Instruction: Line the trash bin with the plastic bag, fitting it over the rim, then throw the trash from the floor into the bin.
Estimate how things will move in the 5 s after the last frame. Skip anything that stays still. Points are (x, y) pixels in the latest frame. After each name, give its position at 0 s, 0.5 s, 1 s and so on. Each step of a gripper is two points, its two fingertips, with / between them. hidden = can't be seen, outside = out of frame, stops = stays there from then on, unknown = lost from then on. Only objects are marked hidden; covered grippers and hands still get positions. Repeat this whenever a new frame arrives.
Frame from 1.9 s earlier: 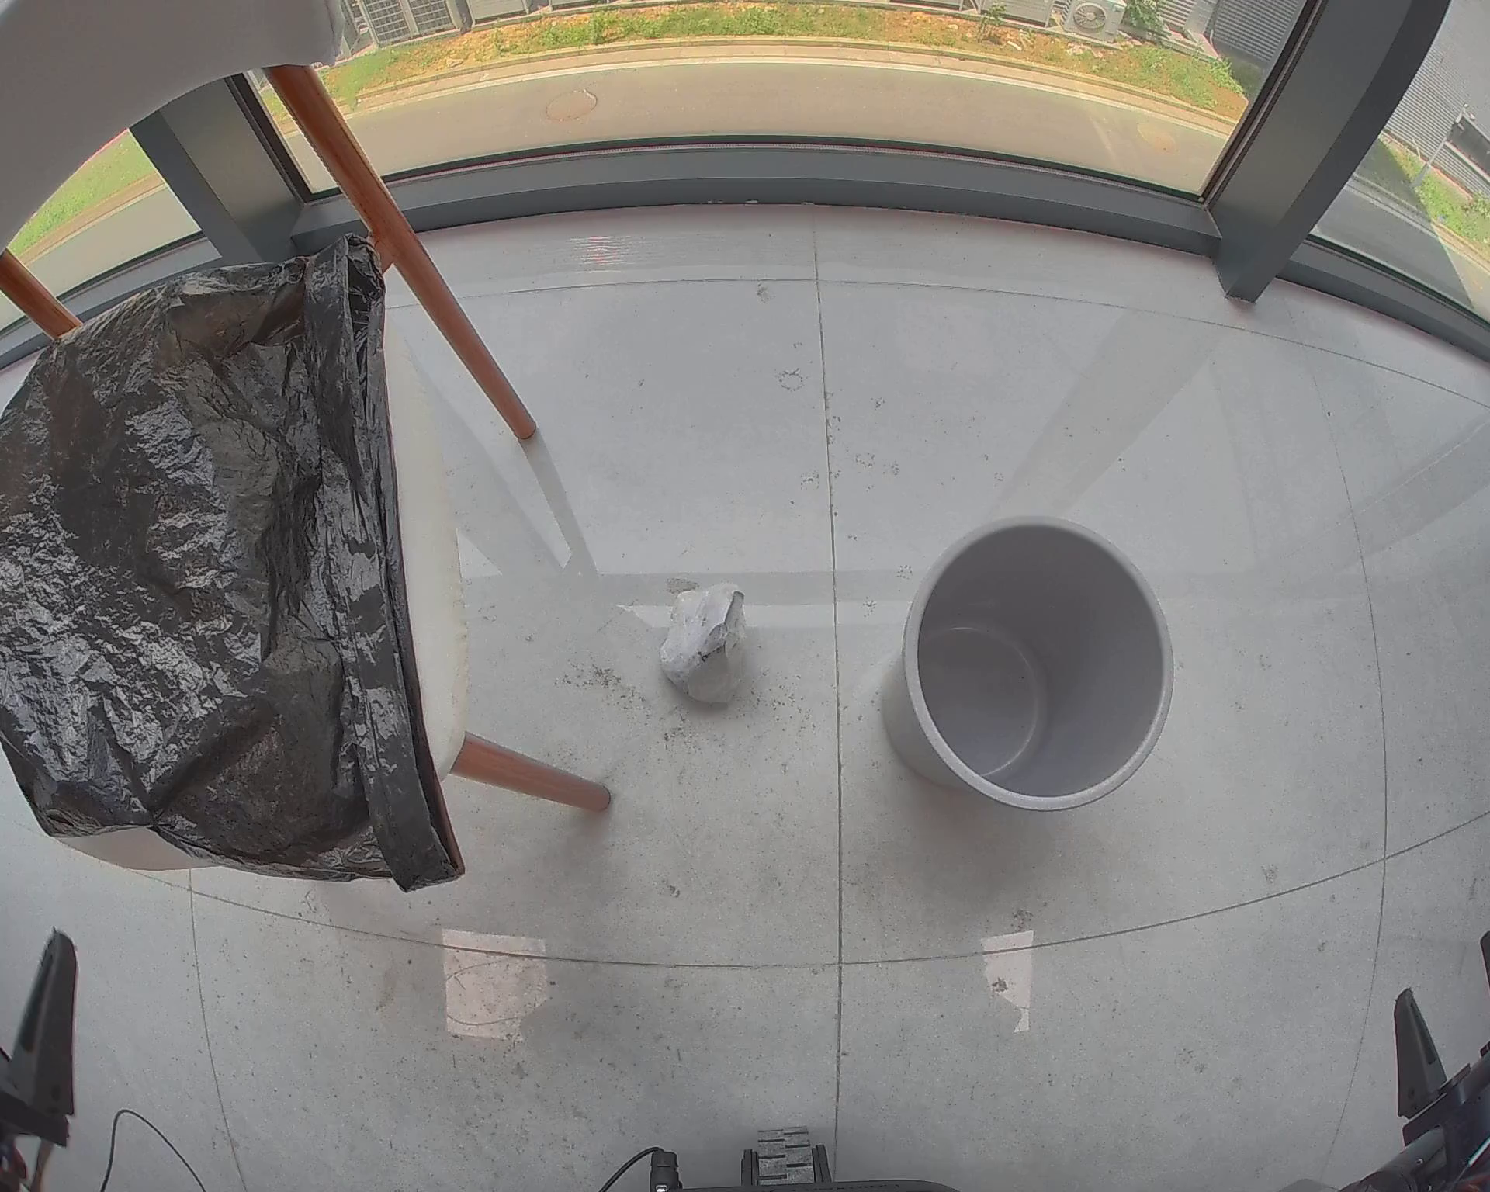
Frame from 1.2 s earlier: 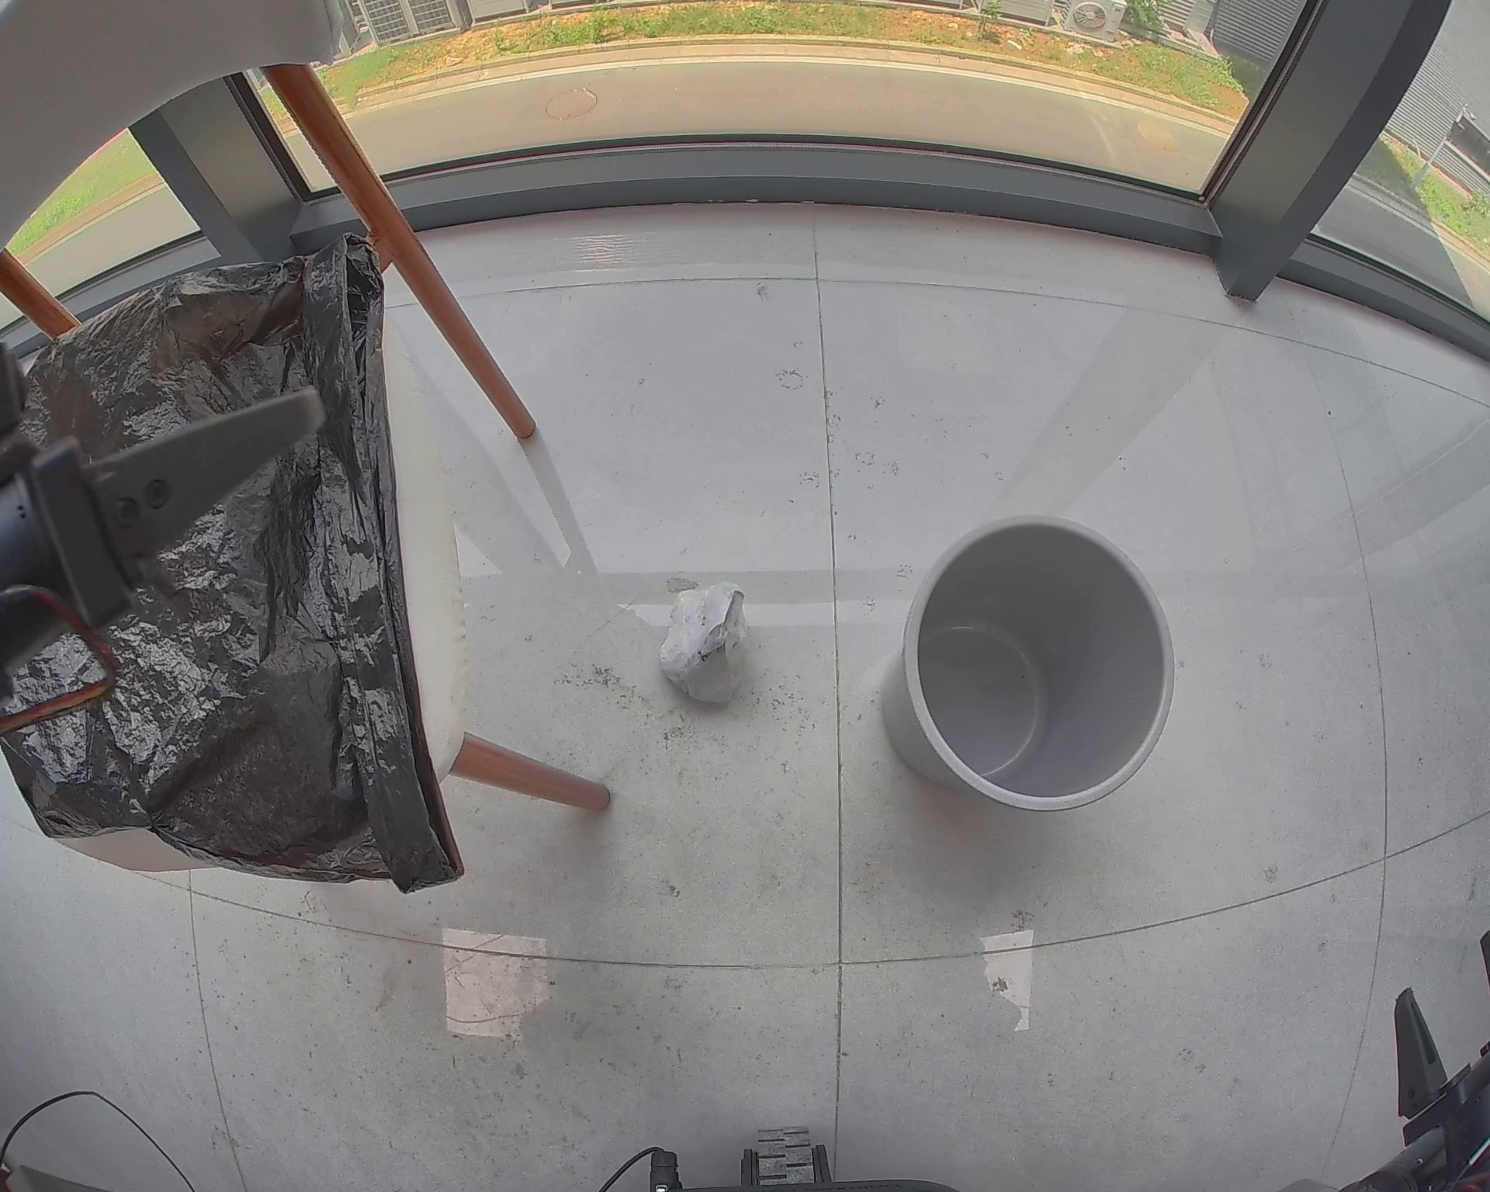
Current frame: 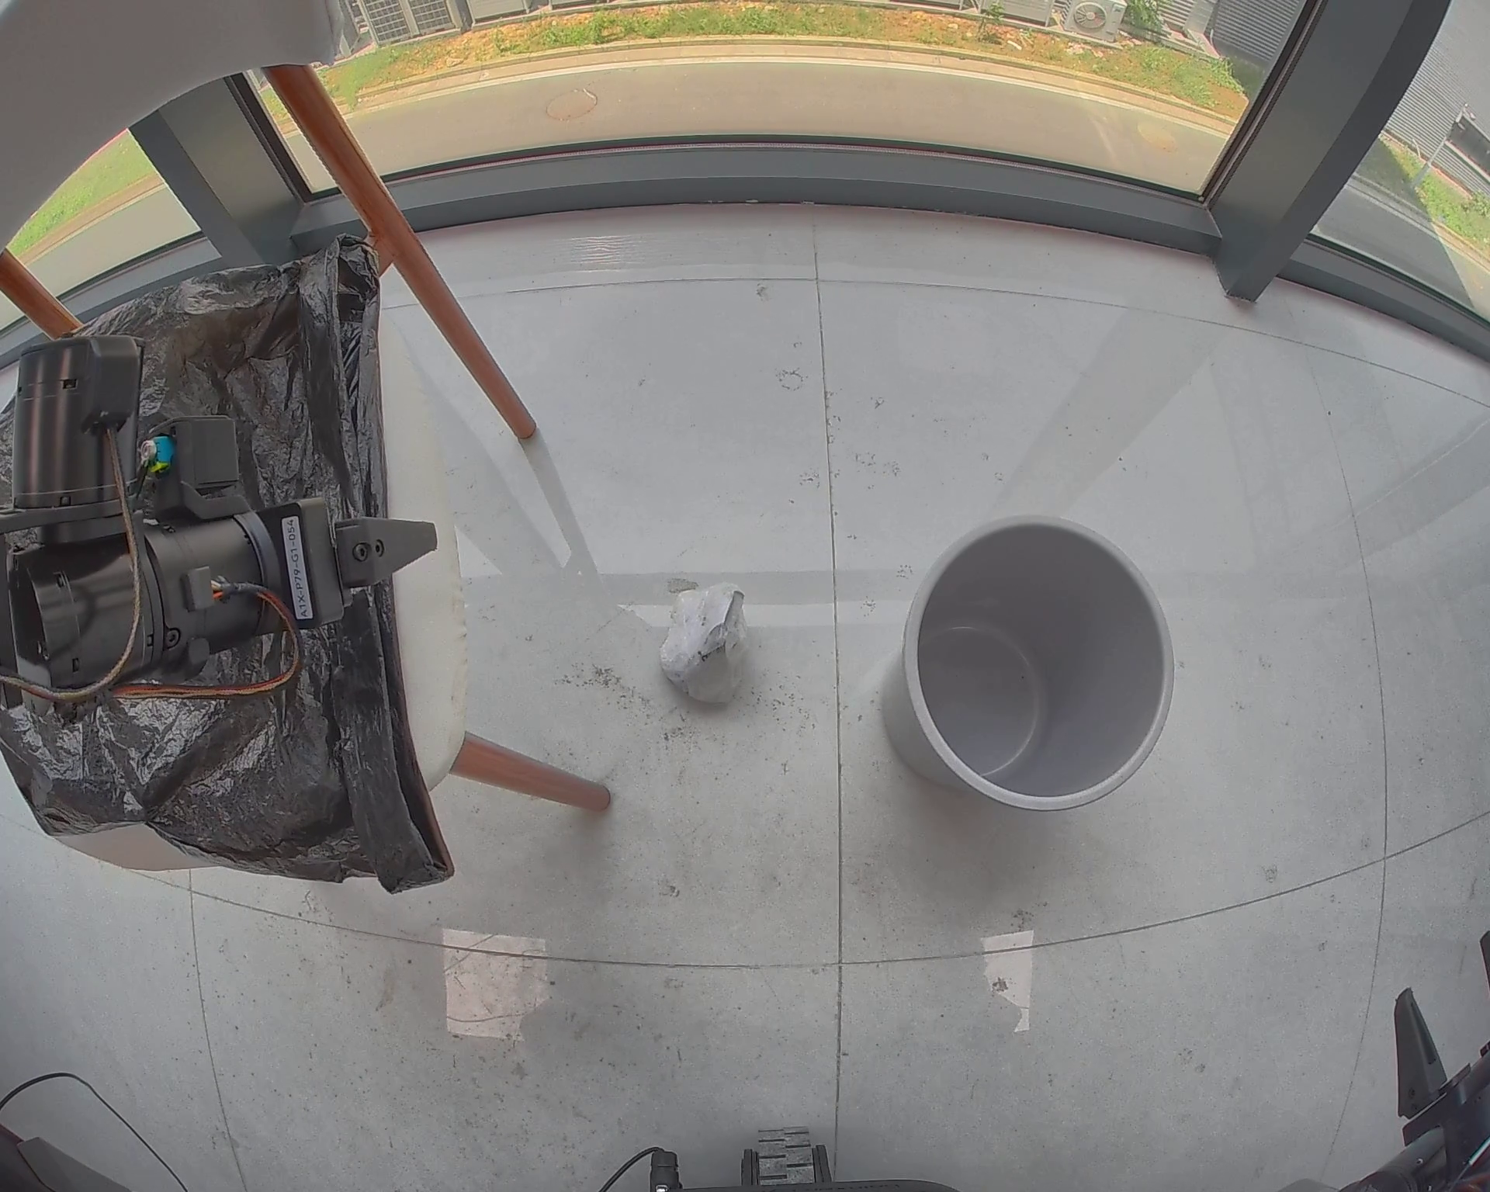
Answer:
robot's left gripper: (298, 566)/(422, 543) (340, 557)/(361, 551) (342, 555)/(353, 551) (250, 520)/(255, 512) (221, 547)/(223, 541) (242, 503)/(274, 475) (320, 467)/(446, 417) (340, 455)/(496, 416) (343, 537)/(500, 521) (319, 580)/(468, 564) (299, 598)/(441, 574)

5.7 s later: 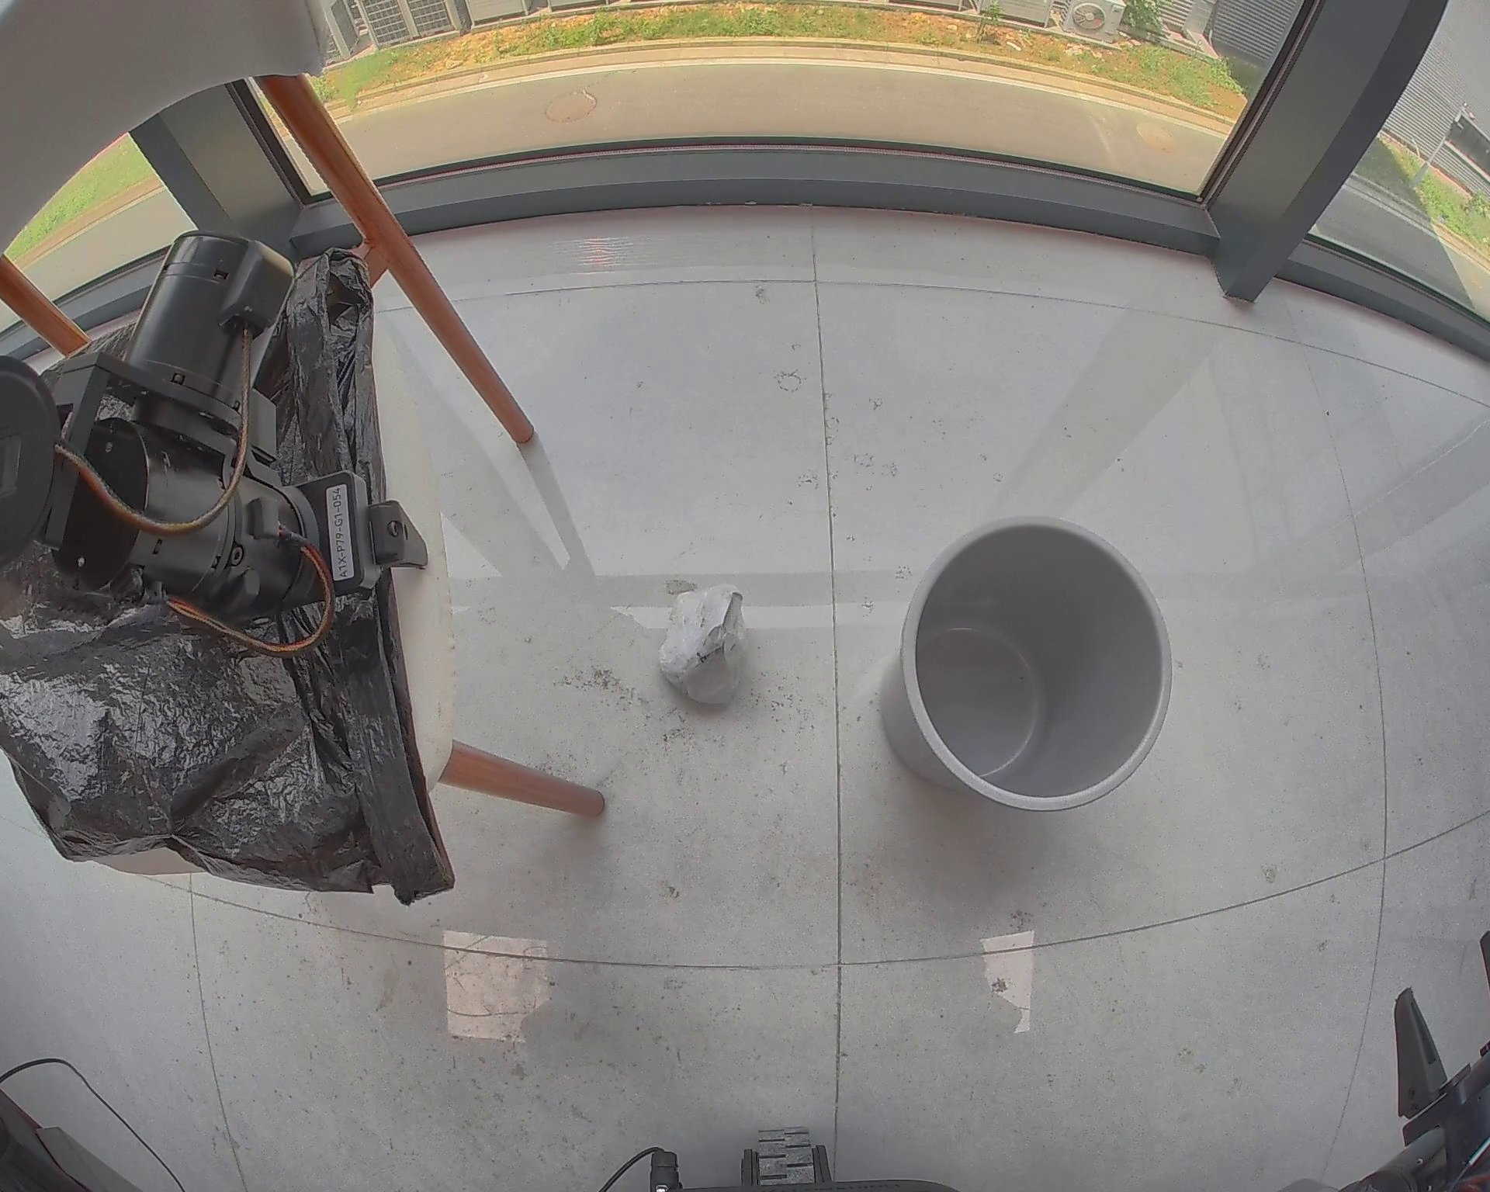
black plastic bag: (214, 584) (181, 577) (180, 578) (182, 579) (171, 579) (160, 578) (178, 581) (181, 586) (200, 592) (250, 566) (402, 570)
white chair with wooden legs: (226, 484) (189, 477) (189, 477) (189, 477) (189, 477) (189, 477) (189, 477) (189, 477) (189, 477) (189, 477) (166, 481)
robot's left gripper: (252, 607)/(389, 575) (215, 593)/(348, 556) (215, 594)/(349, 555) (194, 603)/(328, 562) (223, 597)/(275, 581) (244, 586)/(251, 584) (275, 563)/(281, 557) (255, 515)/(258, 507) (231, 426)/(227, 417) (218, 254)/(210, 241) (404, 169)/(394, 153)

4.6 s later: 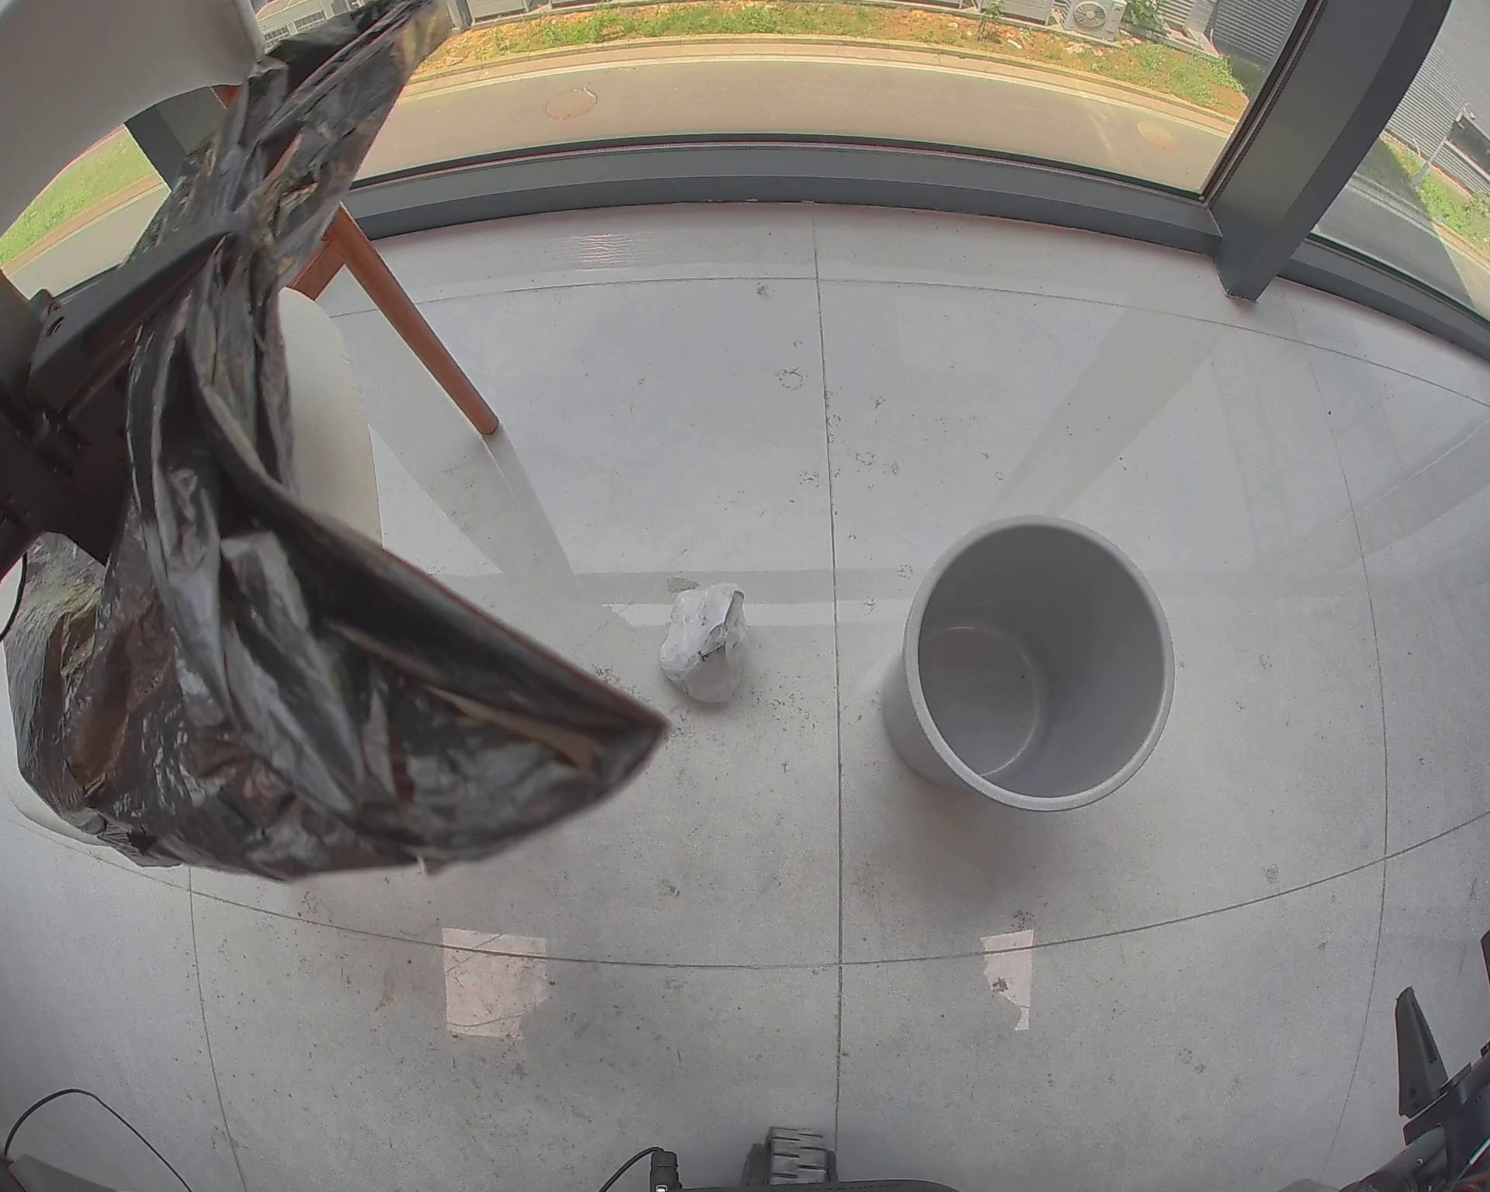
black plastic bag: (261, 559) (438, 573) (652, 596) (750, 534) (749, 530) (707, 566) (731, 559) (792, 582) (792, 602) (791, 621) (795, 645)
white chair with wooden legs: (189, 477) (161, 482) (103, 498) (71, 513) (65, 517) (65, 517) (65, 517) (65, 517) (65, 517) (65, 517) (63, 540)
crumpled white paper: (703, 643) hidden hidden (521, 663) (521, 663) (521, 663) (521, 663) hidden hidden hidden hidden
robot's left gripper: (253, 233)/(245, 220) (438, 149)/(428, 133) (664, 158)/(654, 139) (703, 290)/(696, 277) (704, 424)/(700, 415) (676, 465)/(672, 457) (757, 448)/(754, 441) (823, 550)/(822, 546) (799, 533)/(801, 529) (836, 647)/(841, 644) (848, 663)/(853, 660)

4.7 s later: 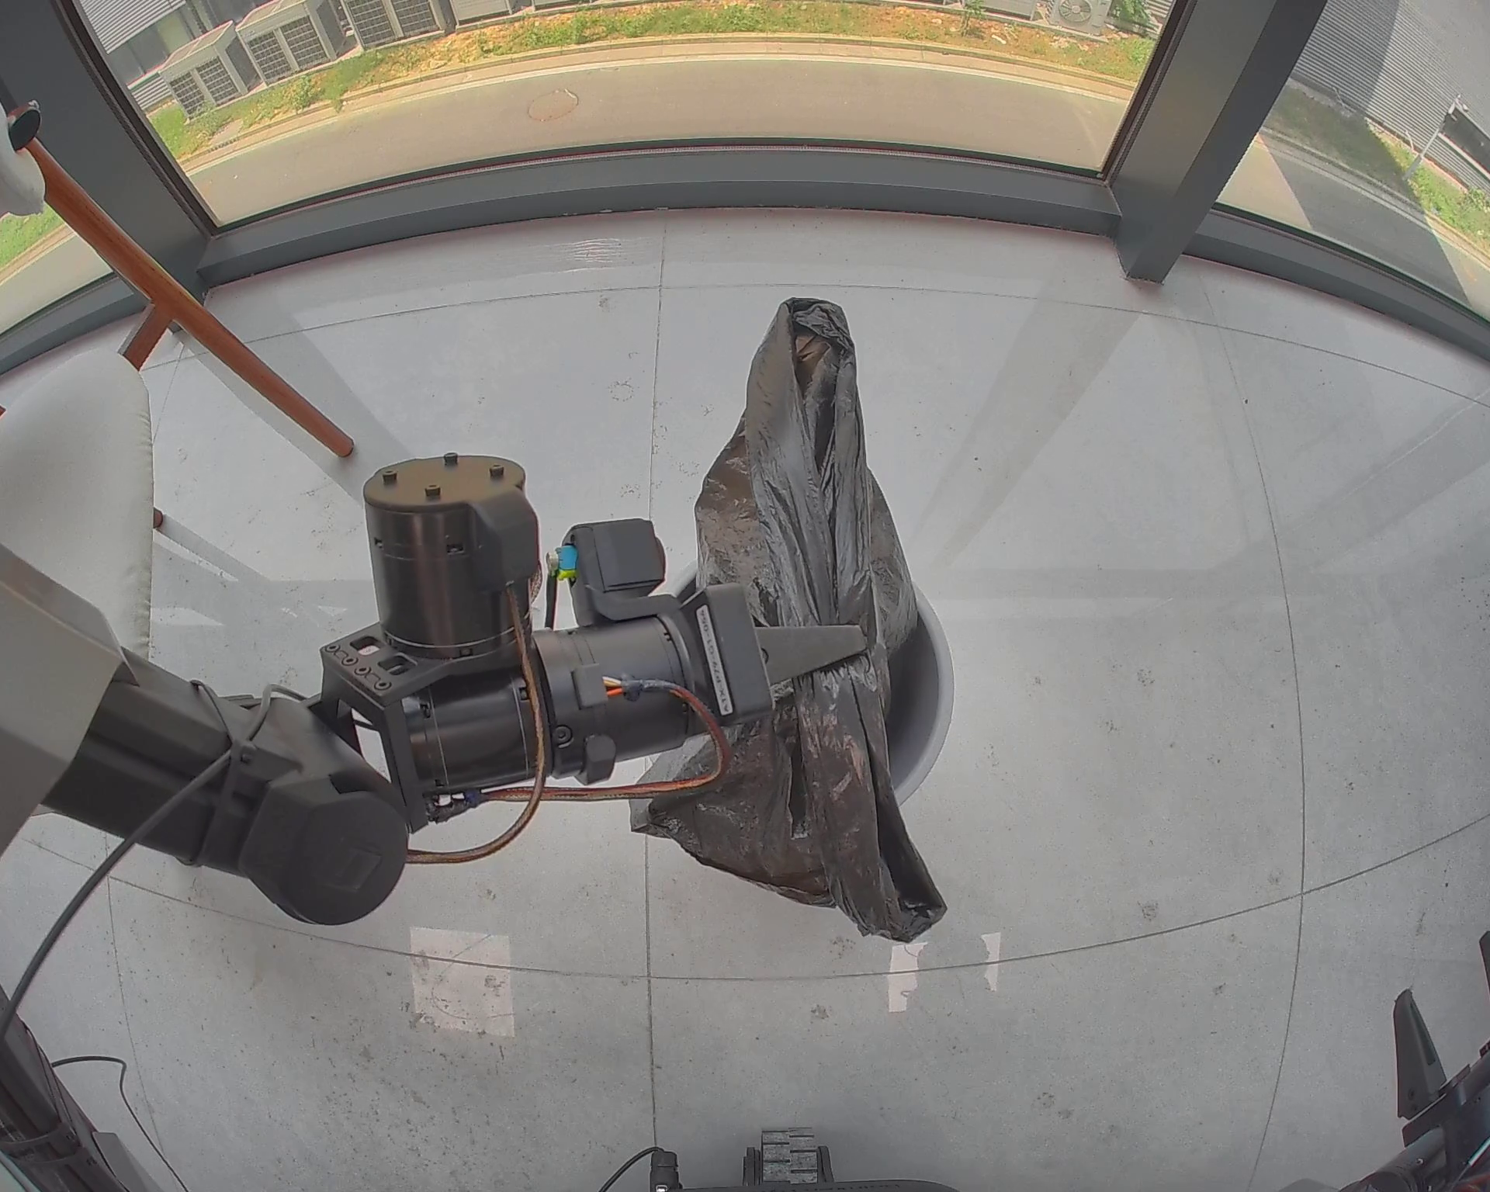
black plastic bag: (794, 633) (795, 653) (795, 679) (811, 728) (833, 762) (834, 765) (830, 764) (827, 760) stops
white chair with wooden legs: (65, 517) (61, 556) (58, 593) stops
robot's left gripper: (848, 642)/(854, 640) (852, 627)/(858, 624) (869, 639)/(876, 636) (855, 781)/(862, 782) (892, 852)/(899, 855) (889, 856)/(897, 859) (887, 857)/(895, 860) (890, 853)/(898, 857) (891, 858)/(899, 861) (849, 813)/(856, 815) (873, 795)/(897, 800)
robot's right gripper: (1404, 994)/(1482, 942) (1404, 994)/(1482, 942) (1422, 977)/outside (1406, 921)/(1423, 871) (1115, 809)/(1181, 801) (1032, 584)/(1128, 606) (989, 553)/(1089, 578) (931, 618)/(1040, 629) (945, 629)/(954, 630) (883, 647)/(889, 648) (979, 677)/(984, 676)

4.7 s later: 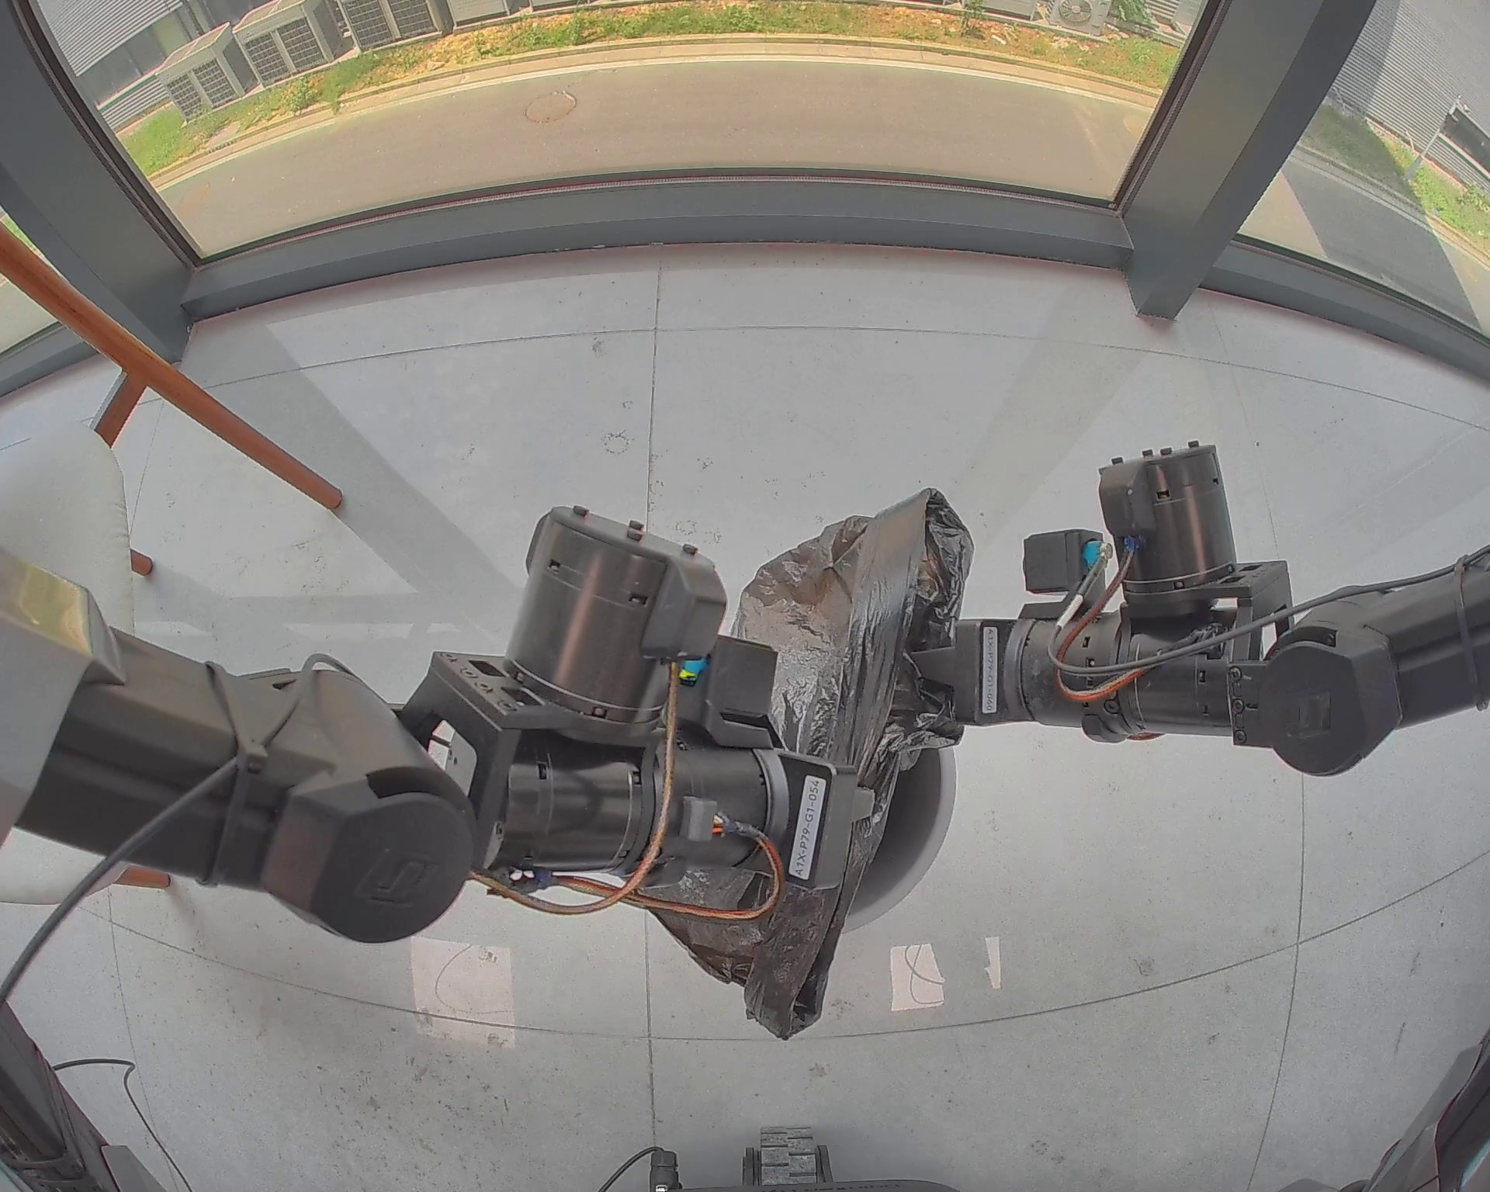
black plastic bag: (819, 745) (835, 753) (848, 760) (853, 763) (838, 775) (830, 778) (818, 752) (813, 741) (816, 737) (819, 733) (836, 755)
robot's left gripper: (858, 802)/(866, 803) (849, 776)/(965, 786) (863, 740)/(994, 745) (923, 750)/(929, 750) (792, 703)/(798, 703) (687, 680)/(692, 679) (684, 631)/(689, 630) (670, 627)/(675, 626) (671, 632)/(676, 631) (668, 636)/(673, 634) (651, 671)/(656, 670)
robot's right gripper: (916, 671)/(921, 671) (993, 682)/(998, 681) (994, 686)/(998, 685) (1010, 700)/(1015, 699) (1033, 711)/(1037, 711) (1032, 706)/(1035, 705) (980, 683)/(1054, 667) (978, 764)/(1054, 732) (905, 758)/(981, 724) (953, 739)/(957, 738) (1005, 790)/(1009, 788)

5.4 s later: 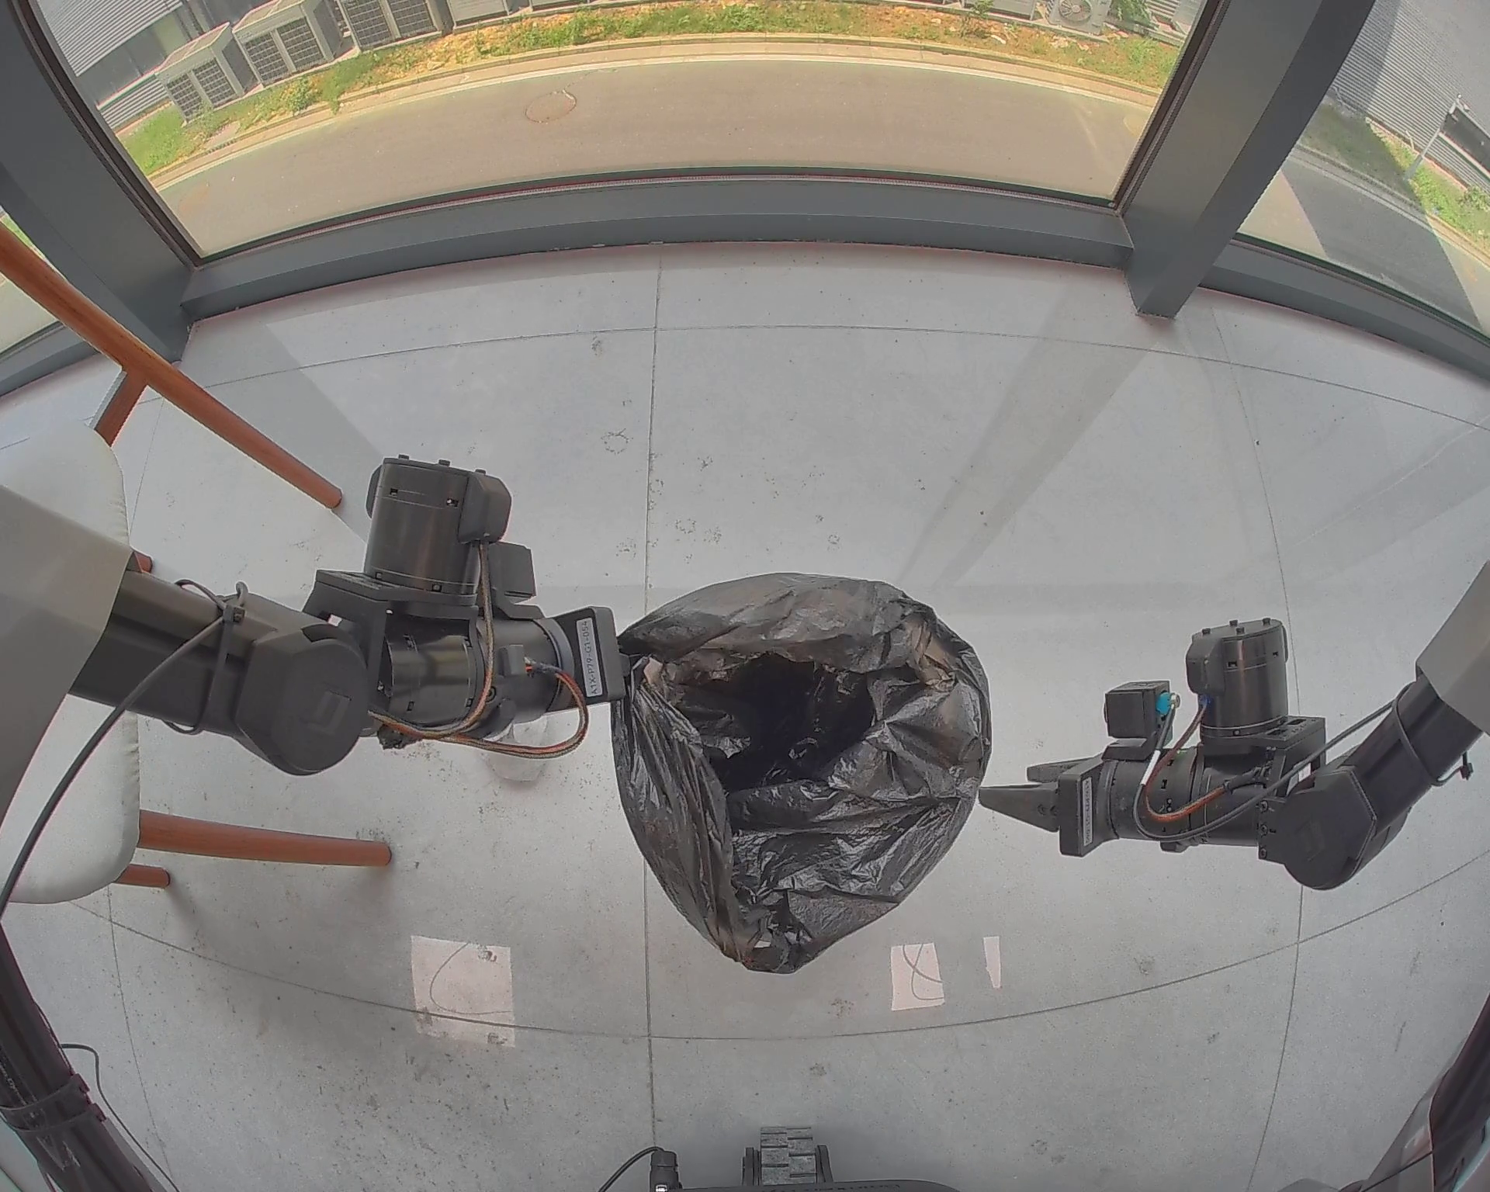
crumpled white paper: (517, 724) (517, 724) (517, 724) (517, 724) (517, 724) (517, 724) (515, 725) (508, 729) (500, 733) (463, 631) (619, 615)
robot's left gripper: (619, 670)/(624, 669) (563, 664)/(568, 663) (494, 691)/(589, 674) (472, 727)/(579, 712) (403, 761)/(508, 746) (412, 749)/(514, 742) (451, 721)/(547, 714) (468, 719)/(536, 719) (500, 730)/(508, 730) (454, 623)/(463, 622) (602, 597)/(614, 599)
robot's right gripper: (981, 801)/(1028, 780) (1015, 813)/(1093, 772) (1099, 808)/(1174, 766) (1173, 767)/(1243, 745) (1206, 776)/(1274, 763) (1214, 772)/(1281, 757) (1224, 784)/(1290, 767) (1231, 782)/(1296, 766) (1237, 781)/(1302, 767) (1248, 837)/(1313, 817) (1259, 878)/(1322, 853)

